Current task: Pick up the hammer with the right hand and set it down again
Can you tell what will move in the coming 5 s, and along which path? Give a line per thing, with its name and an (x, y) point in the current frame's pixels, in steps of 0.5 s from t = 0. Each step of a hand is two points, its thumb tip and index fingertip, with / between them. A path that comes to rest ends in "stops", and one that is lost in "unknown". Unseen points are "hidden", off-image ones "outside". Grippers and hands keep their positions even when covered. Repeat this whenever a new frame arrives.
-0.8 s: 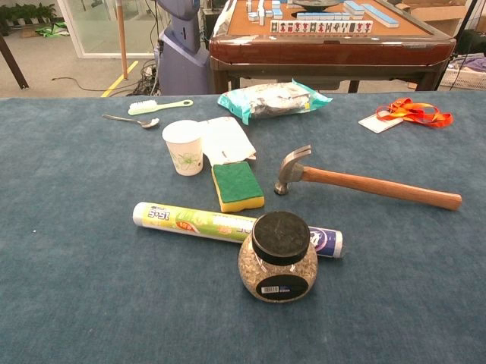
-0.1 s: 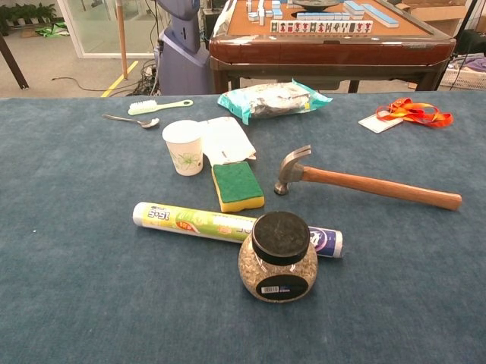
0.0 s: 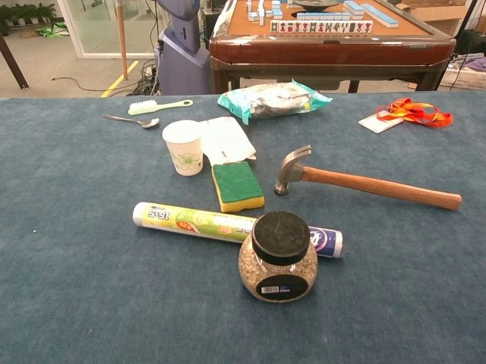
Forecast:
wooden-handled claw hammer: (364, 183) (364, 183) (364, 183) (364, 183) (364, 183) (364, 183) (364, 184) (366, 180) (377, 152) (372, 147) (367, 141)
right robot hand: outside (450, 162)/(420, 123) (369, 171)/(350, 145) (346, 182)/(329, 160) (338, 185)/(324, 170) (335, 186)/(324, 176) (336, 185)/(325, 184) (339, 182)/(327, 184) (346, 165)/(334, 168) (348, 156)/(335, 160) (347, 147)/(334, 152)

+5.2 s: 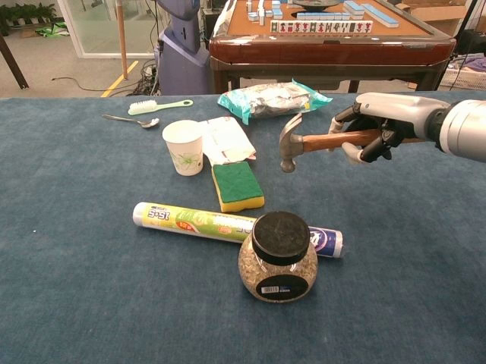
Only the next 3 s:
wooden-handled claw hammer: (362, 139) (342, 139) (321, 138) (312, 151) (351, 128) (377, 140) (387, 180)
right robot hand: (343, 145)/(330, 150) (323, 145)/(308, 151) (299, 143)/(286, 148) (289, 156)/(278, 161) (329, 133)/(315, 138) (354, 145)/(340, 149) (382, 151)/(367, 135)

